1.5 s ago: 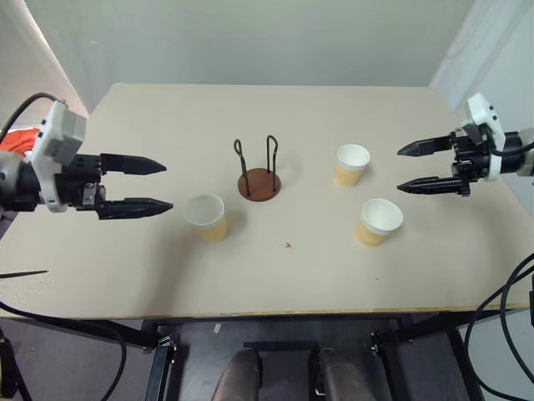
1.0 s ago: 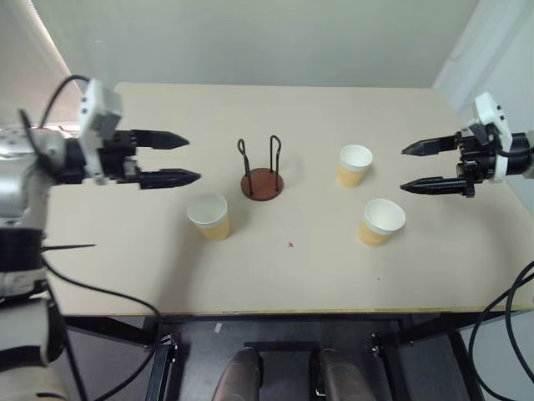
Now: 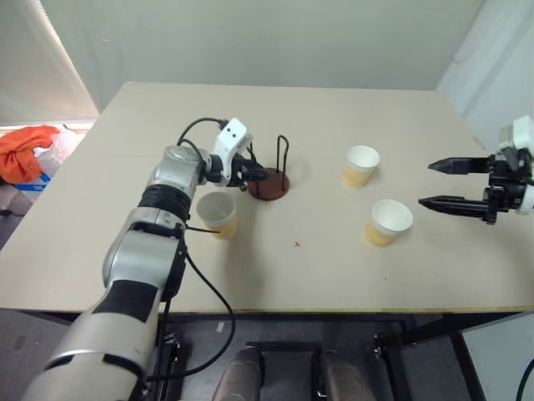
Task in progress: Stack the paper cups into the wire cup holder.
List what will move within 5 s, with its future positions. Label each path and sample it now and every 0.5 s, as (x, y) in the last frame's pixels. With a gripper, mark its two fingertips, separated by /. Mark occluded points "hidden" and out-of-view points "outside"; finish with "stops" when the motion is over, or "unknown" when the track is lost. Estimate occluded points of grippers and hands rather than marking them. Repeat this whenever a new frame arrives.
wire cup holder with wooden base: (268, 174) (282, 196) (296, 219) (307, 236) (304, 237) (301, 238) (298, 238) stops
yellow and white paper cup: (387, 224) (388, 224) (390, 224) (390, 225) (386, 219) (381, 214) (352, 194) (309, 205) (298, 221) (296, 231) (295, 232)
yellow and white paper cup: (219, 216) (221, 215) (223, 215) (224, 215) (220, 215) (216, 216) (212, 219) (211, 219) stops
left gripper: (267, 172)/(270, 176) (279, 194)/(282, 199) (291, 215)/(295, 222) (300, 229)/(305, 245) (263, 200)/(268, 232) (226, 170)/(232, 220) (208, 158)/(214, 212) (208, 162)/(215, 215) (211, 151)/(223, 201) (213, 128)/(233, 174) (212, 128)/(234, 172)
right gripper: (428, 167)/(418, 201) (410, 181)/(403, 216) (392, 194)/(388, 231) (381, 200)/(380, 238) (384, 204)/(380, 231) (388, 207)/(380, 225) (367, 193)/(357, 209) (326, 203)/(326, 220) (317, 174)/(324, 200) (327, 134)/(327, 168) (348, 170)/(342, 184)

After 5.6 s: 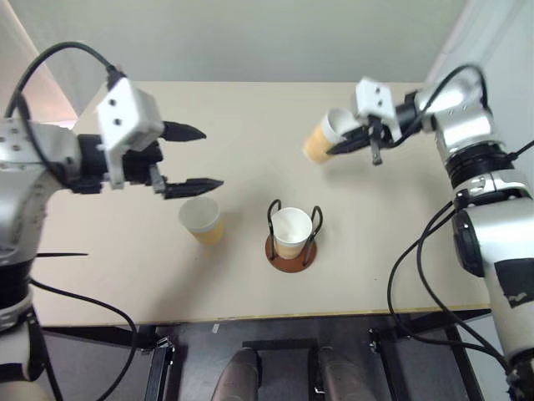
wire cup holder with wooden base: (292, 239) (292, 239) (292, 239) (291, 239) (290, 239) (293, 239) (293, 239) (300, 237) (300, 237) (307, 240) (310, 241)
yellow and white paper cup: (290, 233) (290, 233) (290, 233) (290, 233) (289, 233) (292, 233) (292, 233) (300, 231) (300, 231) (308, 234) (312, 236)
yellow and white paper cup: (330, 135) (301, 177) (302, 188) (301, 204) (289, 226) (294, 226) (294, 226) (302, 226) (300, 225) (310, 228) (314, 230)
yellow and white paper cup: (203, 221) (204, 219) (204, 219) (203, 219) (200, 220) (205, 219) (206, 218) (219, 184) (295, 160) (309, 187) (313, 208)
left gripper: (207, 136)/(224, 182) (192, 164)/(198, 217) (190, 164)/(197, 217) (185, 166)/(193, 219) (173, 180)/(181, 227) (202, 204)/(201, 240) (209, 221)/(209, 237) (214, 187)/(225, 201) (280, 159)/(293, 185) (298, 188)/(302, 210) (302, 196)/(294, 221)
right gripper: (341, 136)/(326, 153) (320, 175)/(309, 200) (318, 188)/(310, 209) (307, 196)/(307, 218) (268, 179)/(282, 214) (254, 167)/(258, 204) (268, 160)/(268, 198) (343, 196)/(345, 230) (403, 203)/(399, 238) (407, 203)/(399, 238) (405, 200)/(395, 234)

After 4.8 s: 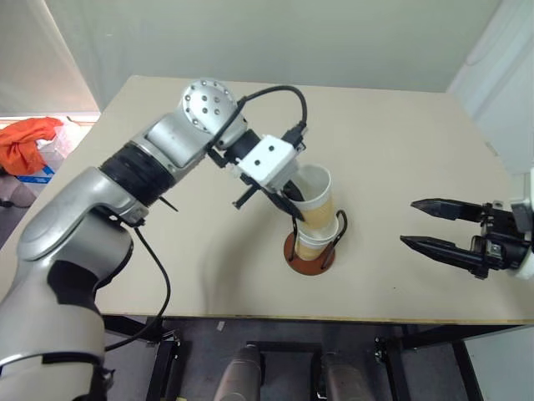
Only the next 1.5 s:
wire cup holder with wooden base: (312, 242) (307, 239) (307, 239) (300, 236)
yellow and white paper cup: (314, 236) (309, 235) (309, 235) (300, 232)
yellow and white paper cup: (316, 231) (311, 230) (310, 230) (302, 227)
yellow and white paper cup: (313, 198) (312, 223) (311, 223) (304, 221)
left gripper: (304, 200)/(305, 221) (300, 190)/(279, 221) (184, 204)/(186, 237) (121, 208)/(132, 236)
right gripper: (411, 204)/(400, 238) (397, 195)/(388, 228) (373, 192)/(376, 221) (409, 192)/(410, 216)

